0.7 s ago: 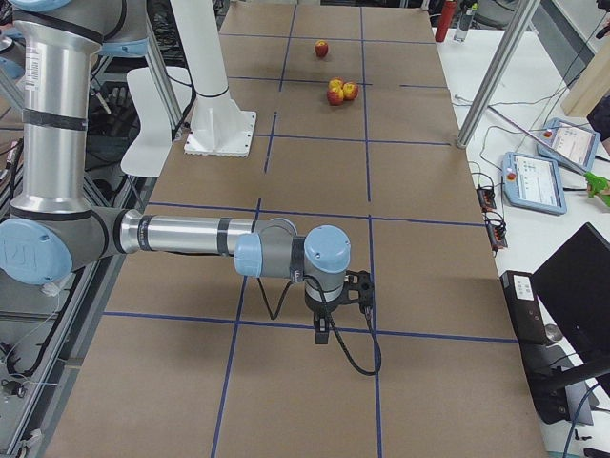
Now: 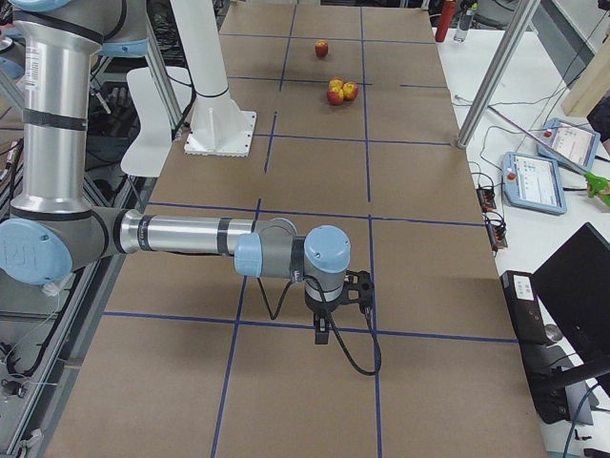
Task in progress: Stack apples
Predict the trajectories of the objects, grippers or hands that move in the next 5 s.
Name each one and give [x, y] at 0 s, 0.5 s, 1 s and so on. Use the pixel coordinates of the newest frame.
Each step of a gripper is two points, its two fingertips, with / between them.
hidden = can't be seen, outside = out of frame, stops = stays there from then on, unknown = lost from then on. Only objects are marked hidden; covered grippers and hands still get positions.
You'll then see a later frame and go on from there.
red apple: [321, 49] [321, 49] [321, 49] [321, 49] [321, 49] [321, 49] [325, 52] [330, 58] [335, 63] [337, 70] [339, 77]
right gripper: outside outside [329, 44]/[329, 37] [328, 45]/[328, 39] [325, 49]/[325, 42] [323, 52]/[323, 46] [326, 56]/[326, 50] [332, 61]/[332, 55] [338, 66]/[338, 60] [340, 74]/[340, 68] [342, 82]/[342, 75]

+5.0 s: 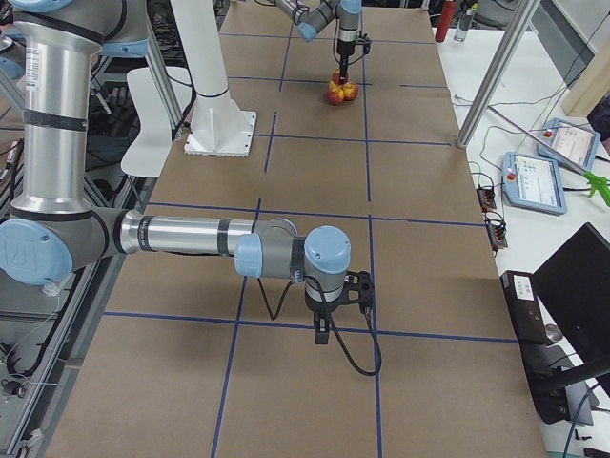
right gripper: [342, 82]/[342, 75] [343, 83]/[343, 76] [345, 85]/[345, 76] [348, 77]/[348, 69] [351, 67]/[351, 60] outside outside outside outside outside outside

